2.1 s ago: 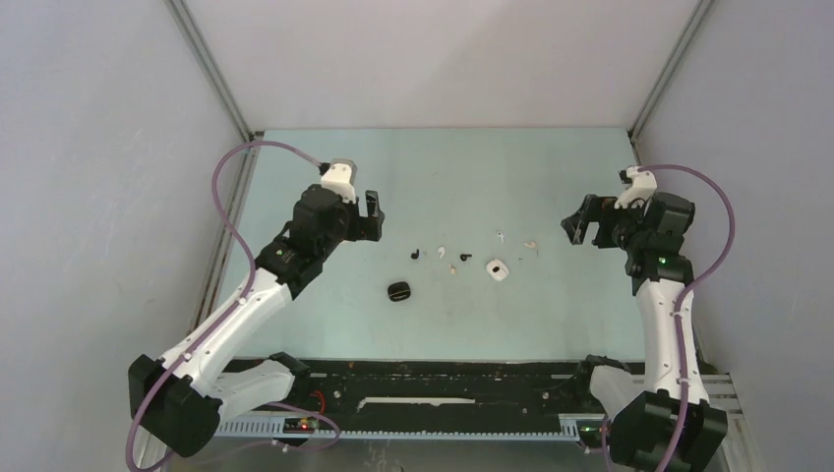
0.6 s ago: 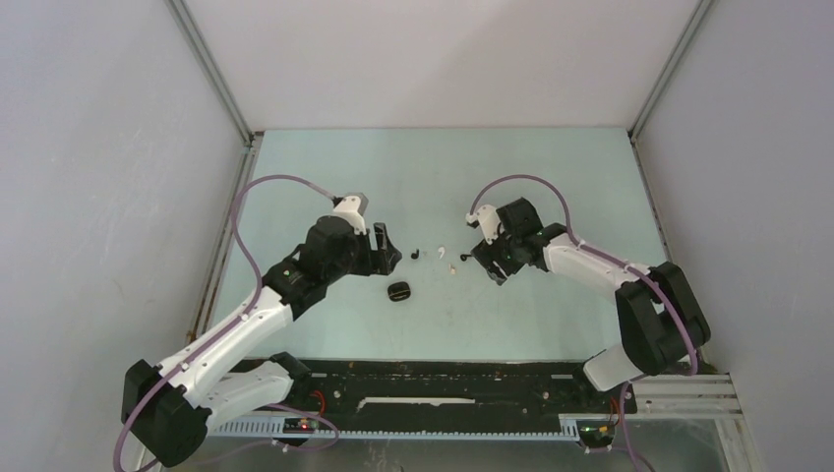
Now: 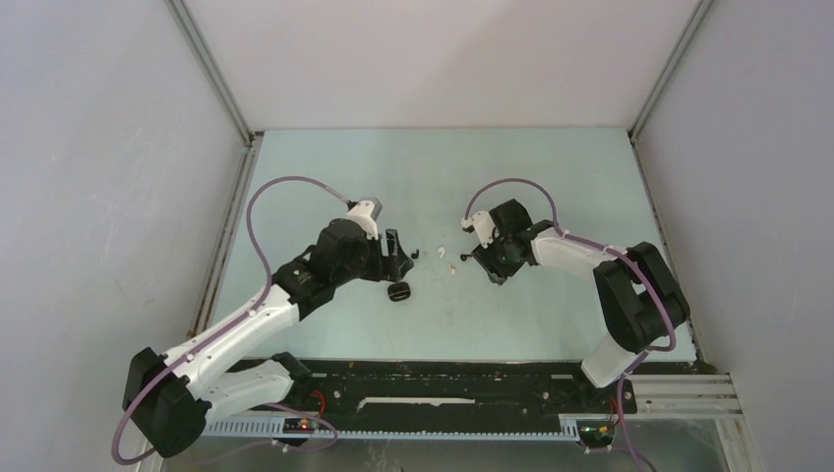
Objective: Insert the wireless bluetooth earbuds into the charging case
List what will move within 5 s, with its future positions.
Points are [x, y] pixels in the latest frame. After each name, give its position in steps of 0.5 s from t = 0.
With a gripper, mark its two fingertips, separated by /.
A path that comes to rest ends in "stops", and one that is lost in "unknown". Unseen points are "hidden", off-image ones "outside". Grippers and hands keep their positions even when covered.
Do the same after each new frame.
white charging case: [496, 270] [487, 268] [478, 278] [477, 283] [478, 286] [475, 296] [466, 317] stops
robot's left gripper: [387, 260]/[411, 263] [415, 260]/[434, 263] [454, 282]/[463, 282] [473, 289]/[477, 288] [478, 294]/[481, 292] [470, 302]/[472, 303] [458, 329]/[459, 333] [463, 324]/[463, 328] [464, 319]/[465, 328] stops
robot's right gripper: [493, 278]/[504, 267] [486, 273]/[494, 259] [479, 291]/[482, 275] [480, 297]/[482, 280] [480, 298]/[482, 281] [486, 299]/[489, 273] [481, 313]/[478, 295] [474, 325]/[471, 314] stops

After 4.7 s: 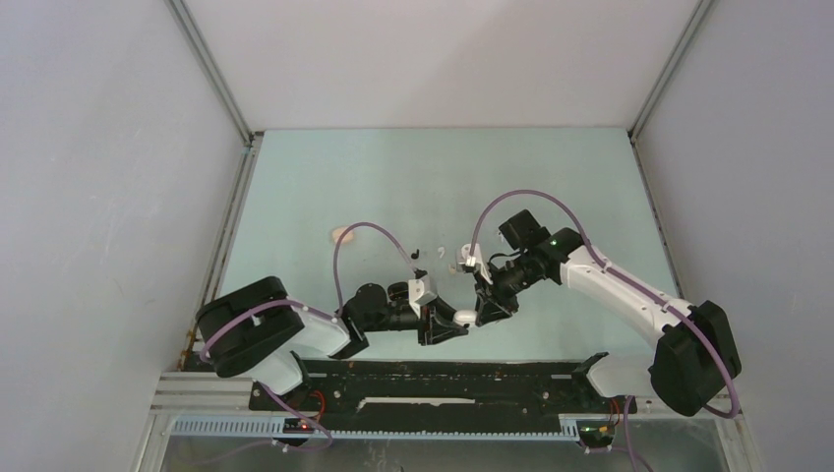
white charging case: [465, 317] [465, 314] [465, 314] [465, 314] [465, 316] [467, 315] [468, 311] [450, 295] stops
robot's left gripper: [467, 320]/[469, 330] [468, 316]/[470, 326] [468, 317]/[470, 325] [468, 319]/[469, 325] [468, 322]/[469, 327] [470, 324]/[471, 329] [468, 318]/[469, 324] [450, 299]/[452, 305] stops
robot's right gripper: [476, 322]/[475, 315] [476, 319]/[475, 313] [477, 318]/[476, 312] [477, 318]/[476, 311] [477, 322]/[475, 305] [477, 304]/[477, 291] [490, 273]/[493, 266] [499, 230]/[504, 227] [489, 221]/[499, 217] [494, 228]/[502, 225] [497, 235]/[503, 232]

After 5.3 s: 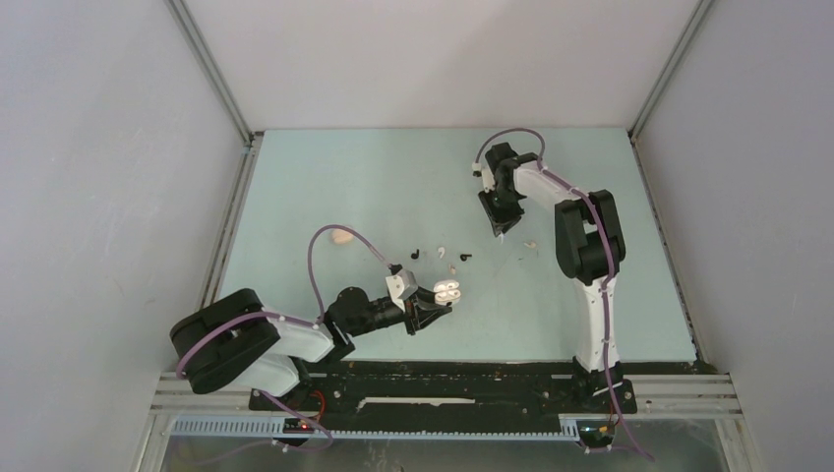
white charging case: [446, 292] [448, 293] [453, 295] [458, 267] [461, 239] [461, 241] stops
white earbud: [500, 236] [504, 241] [499, 219] [488, 214] [475, 227] [463, 229] [457, 233] [454, 237] [451, 240] stops
robot's left gripper: [449, 300]/[451, 305] [450, 302]/[452, 307] [456, 303]/[458, 308] [473, 273]/[474, 278] [469, 249]/[471, 255] [471, 251]/[473, 257] stops
robot's right gripper: [496, 234]/[503, 231] [501, 237]/[504, 236] [494, 211]/[497, 208] [484, 188]/[486, 183] [470, 228]/[472, 222] [460, 228]/[461, 222] [455, 233]/[456, 227] [452, 239]/[453, 233] stops

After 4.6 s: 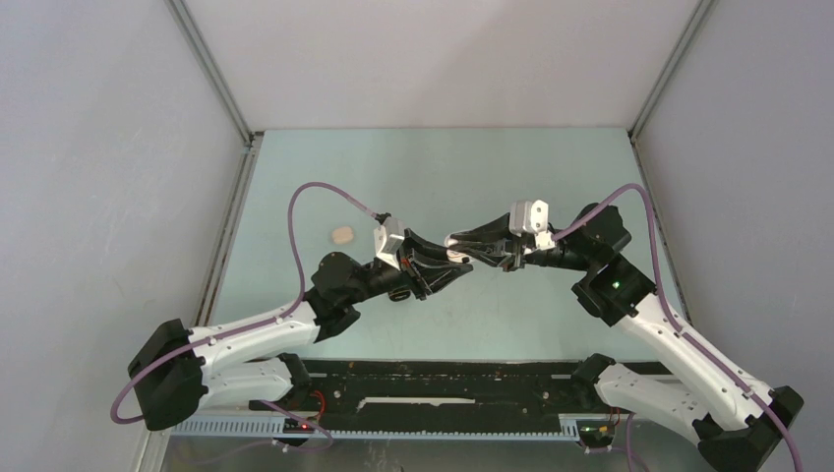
white charging case: [460, 248] [460, 246] [460, 245] [457, 243] [458, 243] [462, 248] [467, 261] [467, 266] [467, 267] [467, 267] [460, 260]
white earbud: [451, 243] [452, 244] [452, 245] [451, 246] [452, 246] [456, 252] [461, 265] [461, 270] [461, 271] [461, 271] [455, 264]
robot's left gripper: [469, 257]/[471, 263] [469, 256]/[471, 262] [469, 255]/[471, 261] [468, 254]/[470, 260] [468, 253]/[470, 259] [469, 262]/[472, 268] [471, 272]/[473, 278] stops
robot's right gripper: [449, 243]/[449, 237] [450, 242]/[450, 236] [449, 247]/[450, 241] [448, 246]/[448, 240] [453, 250]/[457, 223] [459, 254]/[463, 208] [464, 278]/[464, 239] [462, 272]/[464, 237] [467, 270]/[469, 236] [469, 269]/[473, 235] [492, 259]/[497, 223]

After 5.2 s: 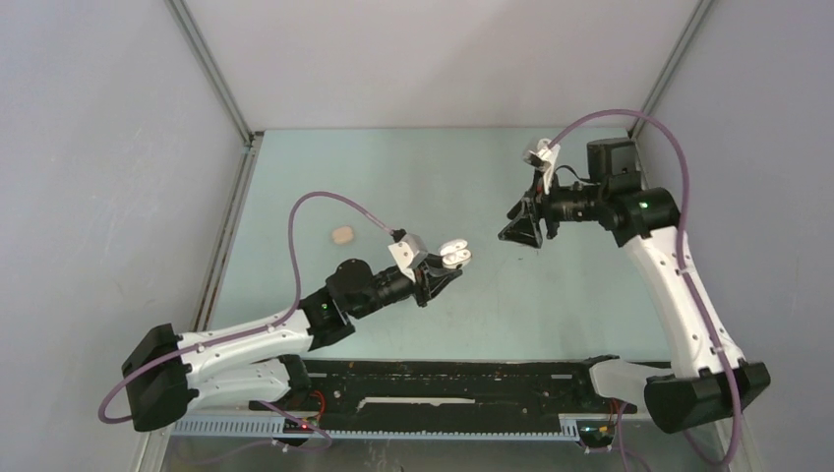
white charging case: [455, 254] [406, 266] [404, 287] [407, 293] [409, 294] [410, 296] [412, 298] [422, 289] [434, 276] [447, 264] [460, 251]
white earbud: [451, 259] [403, 272] [402, 294] [404, 299] [407, 299] [408, 301] [409, 303] [419, 294] [432, 281] [444, 269] [457, 256]
white earbud: hidden [440, 252] [440, 252] [440, 252] [440, 252] [440, 252] [443, 255] [460, 232] [473, 212] [480, 202] [487, 192]
robot's left gripper: [457, 264]/[461, 269] [411, 276]/[416, 280] [406, 299]/[410, 302] [412, 301]/[416, 306] [413, 302]/[417, 306] [415, 304]/[418, 308] [415, 306]/[419, 311] [423, 299]/[426, 303] [443, 280]/[447, 284] [457, 258]/[461, 261] [466, 257]/[469, 261]
robot's right gripper: [498, 234]/[506, 216] [457, 255]/[466, 250] [437, 246]/[447, 240] [437, 251]/[446, 245] [440, 252]/[447, 248] [438, 251]/[444, 246] [439, 252]/[443, 249] [459, 221]/[463, 217] [461, 205]/[464, 201] [458, 205]/[460, 200] [481, 174]/[484, 168]

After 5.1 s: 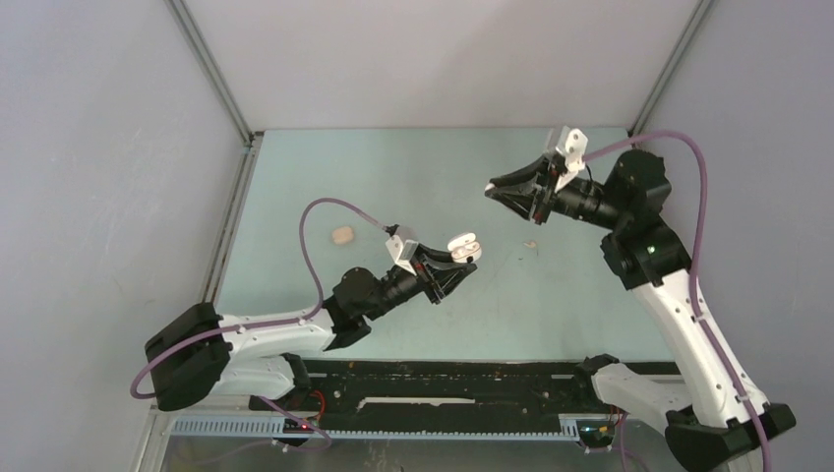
white charging case: [464, 248] [467, 244] [469, 241] [467, 239] [467, 238] [466, 237] [464, 236] [462, 233] [460, 230] [461, 235] [465, 248]
white earbud: [460, 253] [464, 249] [464, 246] [462, 244] [461, 243] [460, 243] [459, 242] [457, 238] [456, 236] [458, 240] [461, 253]
white earbud: [489, 189] [484, 201] [480, 216] [476, 228] [474, 231] [473, 232] [472, 232] [470, 231] [467, 230] [468, 235] [473, 249]
robot's left gripper: [471, 258]/[474, 263] [477, 255]/[481, 260] [474, 250]/[477, 255] [473, 249]/[477, 254] [472, 249]/[476, 254] [471, 248]/[475, 253] [470, 247]/[473, 252] [469, 246]/[473, 251] [467, 241]/[471, 246] [466, 240]/[470, 245] [473, 261]/[476, 267]
robot's right gripper: [487, 188]/[490, 181] [480, 204]/[483, 197] [478, 217]/[480, 211] [474, 228]/[476, 222] [473, 231]/[475, 225] [471, 231]/[474, 224] [471, 230]/[473, 224] [471, 230]/[473, 224] [469, 236]/[472, 226] [474, 247]/[485, 221] [501, 265]/[508, 239]

